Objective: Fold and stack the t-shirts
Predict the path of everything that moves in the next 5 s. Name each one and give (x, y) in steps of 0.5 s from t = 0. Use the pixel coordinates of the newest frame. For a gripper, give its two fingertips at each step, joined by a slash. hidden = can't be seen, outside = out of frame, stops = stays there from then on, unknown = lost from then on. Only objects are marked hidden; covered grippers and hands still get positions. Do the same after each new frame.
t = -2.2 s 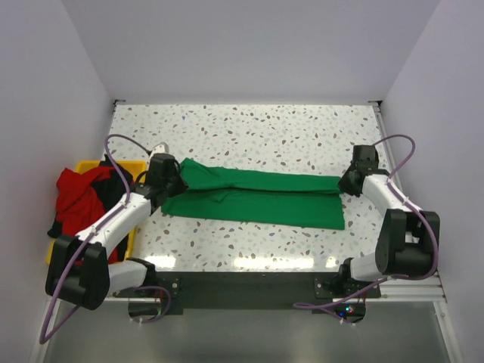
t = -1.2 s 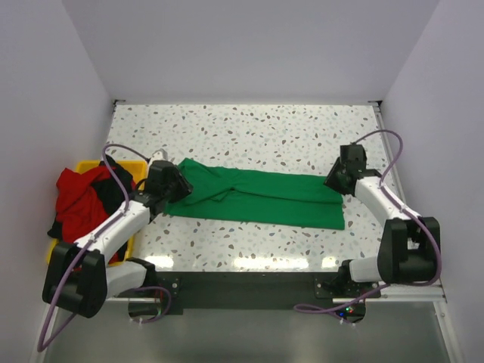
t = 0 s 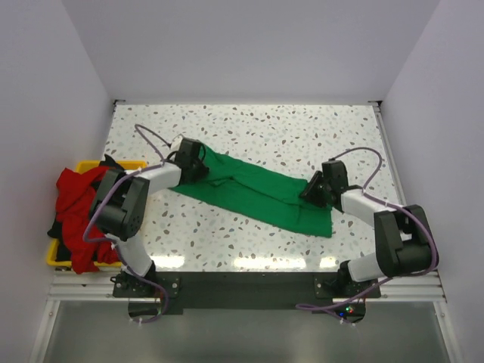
green t-shirt: (252, 191) (246, 184) (244, 180) (244, 180) (244, 180) (244, 180) (243, 181) (241, 182) stops
robot's left gripper: (203, 174)/(206, 171) (228, 129)/(239, 123) (230, 118)/(243, 112) (232, 166)/(238, 163) (244, 209)/(248, 209) (239, 226)/(240, 226) (234, 230)/(235, 230) (228, 233)/(229, 233) (222, 234)/(228, 234) (214, 248)/(224, 248) (218, 250)/(226, 249)
robot's right gripper: (300, 196)/(305, 199) (262, 218)/(267, 221) (267, 198)/(273, 200) (271, 209)/(277, 209) (275, 223)/(280, 223) (274, 231)/(279, 231) (282, 238)/(286, 238) (286, 241)/(290, 241) (279, 237)/(283, 236) (276, 242)/(281, 242) (276, 246)/(281, 245)

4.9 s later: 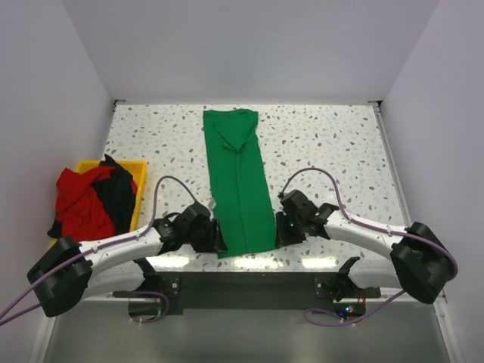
green t-shirt: (240, 183) (240, 183) (240, 187) (239, 185) (237, 168) (237, 160) (237, 157) stops
robot's left gripper: (217, 250)/(226, 249) (220, 252)/(223, 252) (217, 257)/(217, 257) (223, 243)/(223, 243) (223, 200)/(223, 200) (220, 171)/(220, 171) (217, 162)/(217, 162) (209, 160)/(219, 156) (221, 155)/(223, 154) (240, 156)/(240, 156) (237, 158)/(238, 158)
robot's right gripper: (276, 245)/(281, 244) (275, 246)/(278, 246) (278, 252)/(279, 252) (274, 244)/(274, 244) (256, 195)/(256, 195) (258, 161)/(258, 161) (262, 155)/(262, 155) (258, 147)/(263, 148) (258, 149)/(268, 150) (257, 172)/(264, 172) (261, 180)/(266, 181)

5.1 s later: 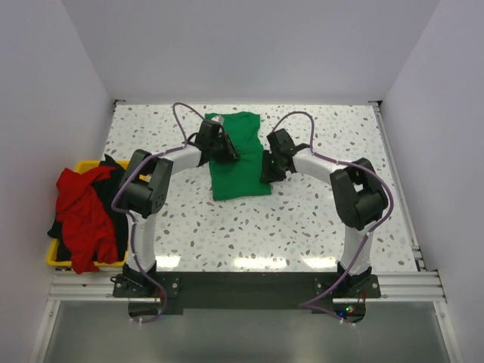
green t-shirt: (237, 156) (237, 156) (237, 157) (237, 160) (237, 174) (237, 188) stops
robot's left gripper: (236, 158)/(239, 156) (246, 183)/(251, 182) (248, 191)/(252, 190) (233, 185)/(236, 184) (230, 197)/(232, 197) (227, 227)/(230, 227) (219, 201)/(223, 200) (212, 188)/(215, 188) (209, 189)/(211, 189) (209, 188)/(211, 188) (209, 182)/(211, 181)
robot's right gripper: (261, 180)/(267, 181) (263, 176)/(270, 176) (261, 178)/(267, 178) (256, 182)/(262, 182) (260, 194)/(266, 194) (266, 225)/(272, 225) (256, 202)/(263, 201) (239, 185)/(243, 185) (237, 189)/(242, 189) stops

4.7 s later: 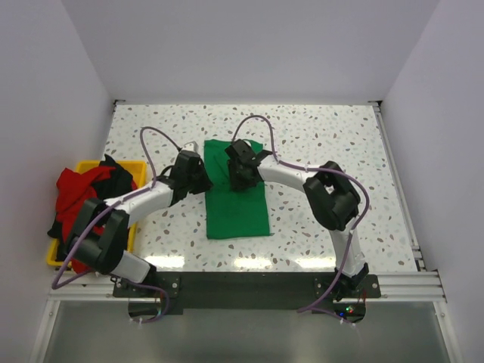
green t-shirt: (236, 189) (236, 189) (236, 189) (236, 189) (236, 189) (236, 189) (236, 189) (237, 194) (240, 196) (240, 187) (240, 171)
robot's left gripper: (209, 185)/(211, 184) (209, 182)/(211, 182) (204, 208)/(210, 207) (205, 236)/(212, 234) (208, 238)/(215, 236) (208, 235)/(214, 233) (211, 235)/(215, 234) (213, 239)/(213, 239) (213, 240)/(213, 240) (224, 204)/(224, 204) (221, 158)/(221, 158)
robot's right gripper: (235, 188)/(244, 186) (231, 188)/(245, 186) (246, 179)/(263, 178) (264, 225)/(277, 225) (264, 228)/(273, 229) (265, 231)/(273, 232) (264, 232)/(267, 233) (268, 236)/(268, 236) (273, 242)/(273, 242) (263, 202)/(263, 202) (260, 147)/(260, 147)

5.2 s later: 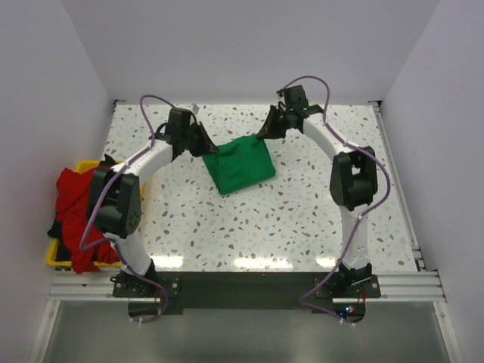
green t-shirt: (239, 163) (234, 157) (231, 156) (224, 154) (224, 154) (223, 154) (230, 168) (247, 204) (252, 209) stops
robot's left gripper: (217, 150)/(217, 150) (206, 148)/(206, 148) (201, 149)/(201, 149) (189, 148)/(194, 144) (182, 150)/(190, 144) (184, 149)/(191, 143) (186, 158)/(193, 153) (208, 188)/(215, 185) (226, 190)/(228, 190) (230, 191)/(230, 191) (216, 193)/(216, 193)
robot's right gripper: (258, 137)/(259, 137) (247, 126)/(248, 127) (242, 126)/(242, 126) (238, 121)/(245, 126) (242, 139)/(249, 140) (228, 162)/(238, 159) (228, 171)/(243, 166) (247, 212)/(262, 206) (247, 200)/(263, 197) (250, 183)/(257, 184) (252, 180)/(259, 182)

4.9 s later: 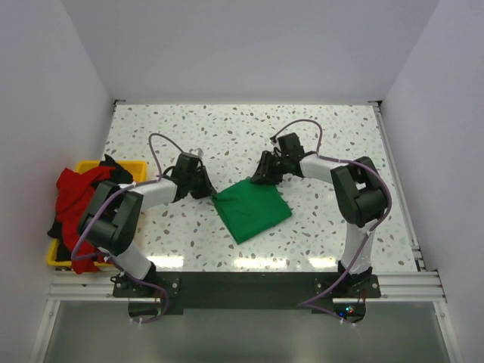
green t-shirt: (252, 209) (253, 209) (253, 209) (252, 208) (252, 207) (252, 207) (253, 206) (272, 173) (307, 136) (329, 126) (349, 124)
robot's left gripper: (216, 193)/(216, 193) (212, 175)/(214, 174) (222, 193)/(222, 193) (217, 194)/(217, 194) (225, 178)/(231, 178) (252, 211)/(257, 211) (246, 207)/(251, 207) (222, 176)/(229, 176) (217, 186)/(224, 187) (222, 191)/(228, 192) (223, 191)/(228, 191)
robot's right gripper: (252, 180)/(258, 183) (253, 179)/(259, 182) (253, 179)/(259, 182) (256, 175)/(268, 179) (268, 184)/(284, 186) (265, 193)/(281, 193) (270, 196)/(272, 196) (286, 156)/(287, 156) (330, 129)/(331, 129) (349, 119)/(351, 119) (368, 118)/(369, 117)

